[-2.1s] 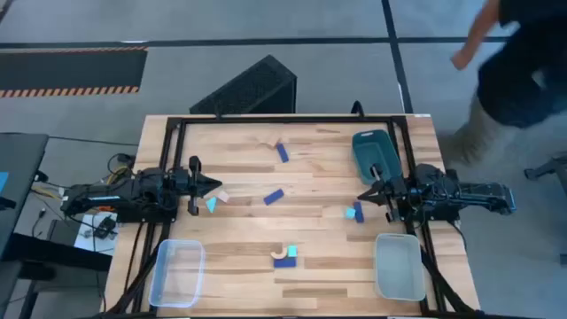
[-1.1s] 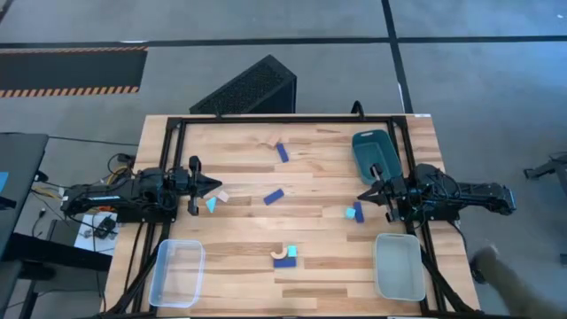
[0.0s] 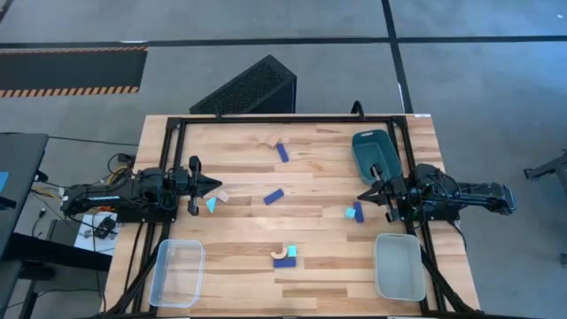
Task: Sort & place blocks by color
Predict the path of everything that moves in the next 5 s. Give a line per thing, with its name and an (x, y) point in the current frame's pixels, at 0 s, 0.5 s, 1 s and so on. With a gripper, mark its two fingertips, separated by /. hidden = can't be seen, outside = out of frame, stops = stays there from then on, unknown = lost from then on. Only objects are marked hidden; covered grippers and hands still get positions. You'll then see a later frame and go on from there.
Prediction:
robot's left gripper: (223, 184)/(223, 184) (222, 179)/(222, 179) (216, 159)/(216, 159) (224, 164)/(224, 164) (235, 150)/(238, 153) (260, 147)/(266, 156) (263, 142)/(270, 151) (262, 142)/(269, 149) (268, 140)/(276, 148) (272, 131)/(280, 139) (270, 135)/(278, 142)
robot's right gripper: (358, 199)/(357, 197) (365, 193)/(365, 191) (360, 182)/(359, 181) (354, 183)/(354, 181) (344, 169)/(345, 166) (342, 161)/(343, 158) (329, 149)/(330, 147) (322, 150)/(323, 148) (328, 146)/(331, 143) (327, 147)/(335, 139) (329, 146)/(337, 138)

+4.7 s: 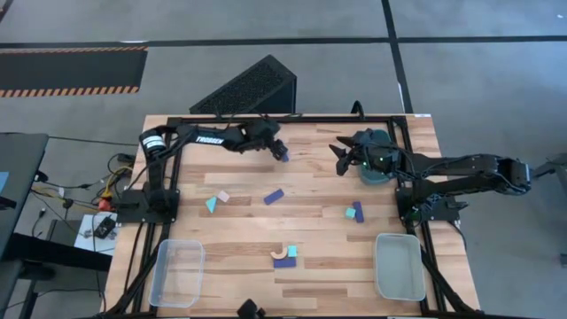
tan wooden block: hidden hidden hidden hidden (268, 149) (274, 171) (276, 172) (277, 166) (278, 166) (279, 175) (279, 176)
robot's left gripper: (274, 135)/(281, 142) (268, 139)/(276, 146) (270, 141)/(273, 145) (266, 141)/(269, 145) (270, 147)/(272, 153) (279, 175)/(278, 182) (279, 169)/(279, 176) (279, 163)/(280, 170) (279, 163)/(280, 170) (281, 174)/(280, 181) (280, 172)/(280, 180)
robot's right gripper: (328, 145)/(336, 137) (329, 146)/(337, 138) (329, 146)/(337, 139) (326, 145)/(333, 138) (324, 150)/(330, 142) (307, 179)/(309, 166) (303, 174)/(306, 161) (299, 174)/(302, 160) (286, 177)/(290, 160) (277, 183)/(279, 167) (277, 178)/(278, 170)

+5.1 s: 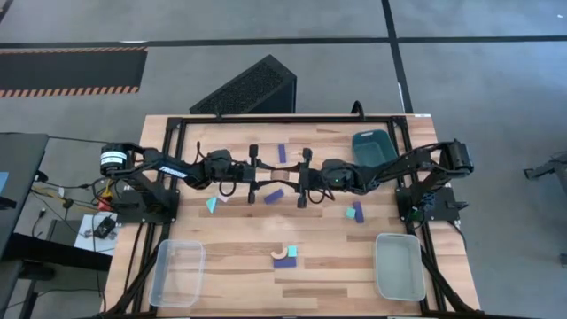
tan wooden block: (279, 175) (311, 154) (330, 141) hidden hidden hidden hidden hidden (368, 162) stops
robot's left gripper: (280, 171)/(280, 179) (268, 145)/(273, 158) (264, 142)/(270, 156) (265, 141)/(271, 154) (264, 141)/(270, 154) (260, 141)/(267, 154) (249, 141)/(257, 153) (238, 162)/(247, 174) (262, 185)/(265, 200) (266, 179)/(270, 195) (277, 226)/(276, 243)
robot's right gripper: (277, 178)/(278, 170) (298, 155)/(301, 148) (336, 146)/(342, 142) (358, 152)/(365, 150) (363, 158)/(371, 156) (362, 159)/(375, 154) (352, 162)/(364, 154) (339, 170)/(348, 159) (324, 176)/(332, 163) (316, 178)/(323, 165) (321, 185)/(329, 172)

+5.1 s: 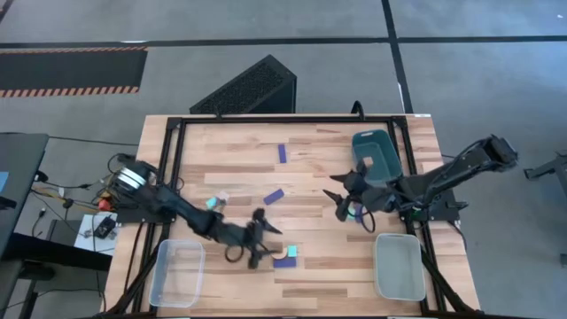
wooden arch block: (279, 253) (279, 253) (279, 253) (280, 253) (281, 253) (282, 252) hidden hidden hidden (283, 224) (283, 222)
robot's left gripper: (283, 234)/(281, 251) (281, 241)/(282, 258) (276, 242)/(278, 256) (283, 247)/(283, 250) (284, 248)/(284, 249) (283, 238)/(284, 251) (288, 234)/(287, 248) (285, 236)/(285, 245) (288, 230)/(288, 233) (289, 224)/(289, 227) (293, 222)/(293, 225)
robot's right gripper: (322, 191)/(330, 177) (335, 211)/(341, 197) (340, 210)/(347, 197) (340, 213)/(346, 199) (341, 218)/(347, 204) (341, 219)/(347, 205) (341, 219)/(347, 205) (341, 219)/(347, 205) (331, 218)/(338, 205) (307, 233)/(312, 221) (289, 230)/(293, 220)

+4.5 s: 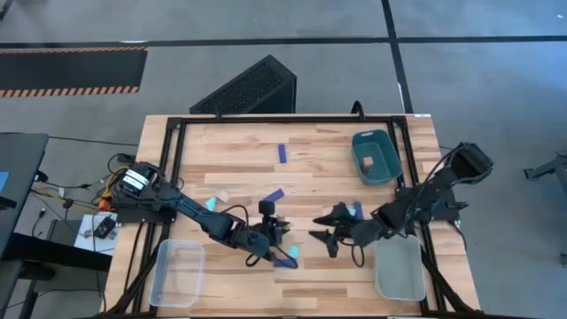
wooden arch block: (283, 224) (283, 222) (283, 220) (286, 213) (302, 191) (319, 169) (329, 155) hidden hidden hidden (367, 166)
robot's left gripper: (289, 224)/(289, 227) (293, 222)/(293, 225) (293, 220)/(293, 224) (292, 216)/(293, 221) (286, 204)/(289, 215) (263, 191)/(269, 204) (264, 154)/(271, 167) (232, 108)/(244, 116) (238, 114)/(247, 121) (236, 114)/(245, 119) (232, 147)/(242, 148)
robot's right gripper: (307, 233)/(312, 221) (289, 230)/(293, 220) (285, 225)/(289, 215) (287, 221)/(290, 216) (295, 209)/(299, 203) (320, 183)/(326, 177) (344, 147)/(350, 144) (369, 162)/(377, 161) (367, 169)/(378, 167) (363, 163)/(376, 160) (337, 155)/(345, 151)

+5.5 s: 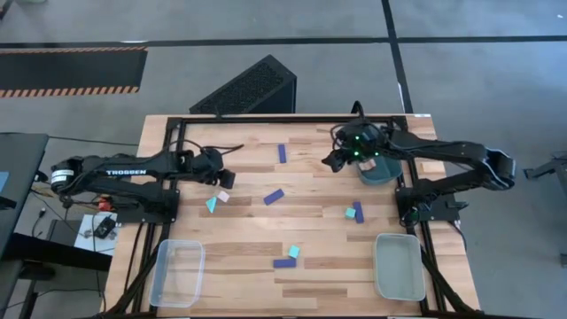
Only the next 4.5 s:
robot's left gripper: (222, 174)/(232, 177) (221, 188)/(226, 198) (218, 191)/(221, 201) (221, 180)/(228, 188) (203, 184)/(218, 189) (229, 182)/(240, 188) (205, 188)/(218, 193) (229, 187)/(240, 188) (248, 173)/(250, 185) (245, 184)/(241, 196)
robot's right gripper: (320, 162)/(328, 157) (318, 167)/(323, 161) (317, 171)/(323, 165) (317, 169)/(323, 163) (317, 172)/(323, 165) (319, 172)/(324, 165) (318, 176)/(323, 169) (318, 176)/(323, 169) (318, 179)/(323, 171) (317, 185)/(322, 178)

